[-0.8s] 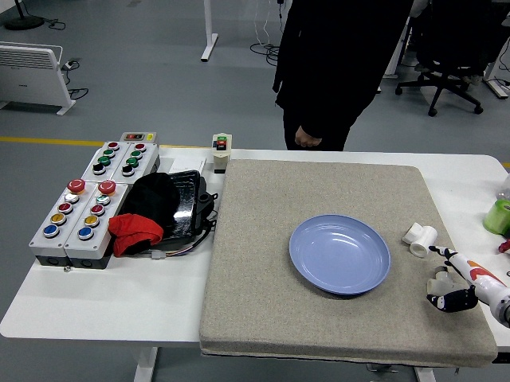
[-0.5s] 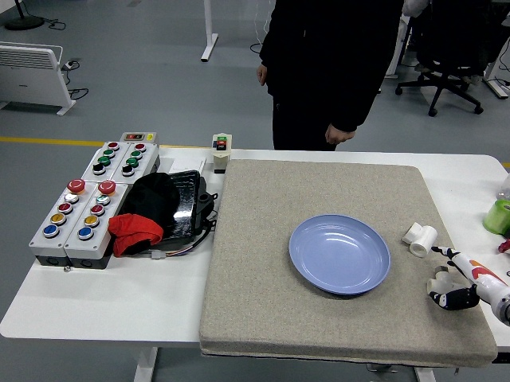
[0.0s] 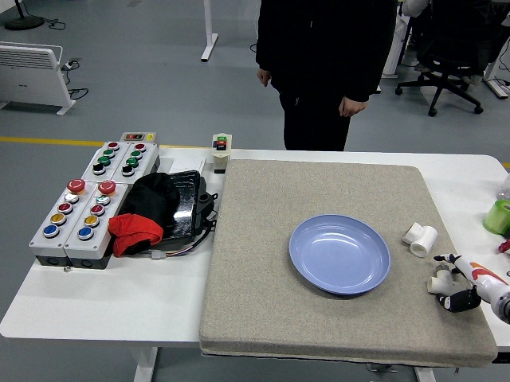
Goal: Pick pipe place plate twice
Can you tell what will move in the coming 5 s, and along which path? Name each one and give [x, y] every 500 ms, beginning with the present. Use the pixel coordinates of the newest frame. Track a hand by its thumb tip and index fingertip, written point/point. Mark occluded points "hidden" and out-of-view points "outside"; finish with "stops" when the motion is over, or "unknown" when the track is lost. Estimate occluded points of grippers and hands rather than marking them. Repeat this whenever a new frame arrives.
slim white tee pipe fitting with metal thread: [444, 283] [445, 276] [422, 240] [360, 251] [358, 258] [357, 263] stops
thick white tee pipe fitting: [420, 240] [420, 240] [420, 240] [420, 240] [420, 240] [420, 240] [420, 240] [419, 239] [414, 220] [397, 201] [344, 210]
five-fingered robot hand: [438, 296]/[434, 258] [437, 289]/[431, 267] [411, 251]/[404, 232] [355, 264]/[343, 240] [371, 247]/[370, 208] [389, 235]/[396, 187] [402, 245]/[409, 205] [411, 251]/[411, 221] [408, 234]/[406, 205] [392, 216]/[388, 185] [341, 226]/[333, 194]
human hand on the left: [266, 86]/[263, 84] [284, 95]/[279, 94] [304, 95]/[299, 92] [305, 88]/[301, 84] [304, 89]/[300, 86] [309, 92]/[305, 89] [337, 101]/[333, 98] [343, 129]/[338, 126] [345, 143]/[339, 140] [350, 149]/[344, 145] [361, 142]/[356, 138]
human hand on the right: [340, 114]/[344, 116] [371, 120]/[376, 121] [407, 140]/[413, 141] [392, 121]/[397, 123] [402, 115]/[407, 115] [413, 115]/[418, 115] [445, 141]/[451, 141] [467, 146]/[473, 146] [477, 151]/[483, 152] [485, 156]/[493, 161] [496, 158]/[507, 171]

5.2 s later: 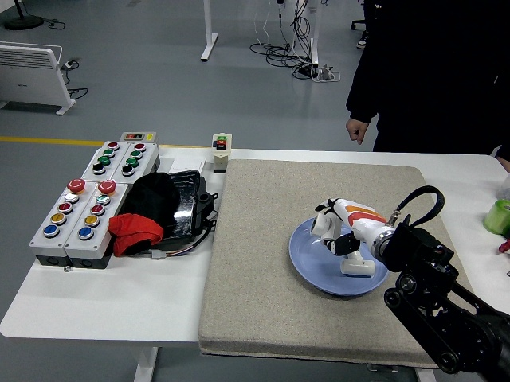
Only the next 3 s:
thick white tee pipe fitting: [327, 228] [316, 251] [324, 255] stops
five-fingered robot hand: [326, 242]/[316, 209] [323, 255]/[308, 213] [331, 225]/[318, 181] [353, 168]/[370, 123] [441, 149]/[462, 127] [491, 151]/[493, 150] [508, 154]/[501, 157]
human hand on the left: [359, 144]/[355, 140] [357, 151]/[351, 147] [335, 146]/[331, 141] [332, 124]/[325, 127] [406, 141]/[398, 141] [406, 144]/[396, 144] [383, 179]/[373, 177]
human hand on the right: [496, 158]/[508, 171] [495, 157]/[508, 170] [494, 156]/[508, 169] [487, 154]/[497, 162] outside [479, 153]/[487, 155] [473, 145]/[477, 146]

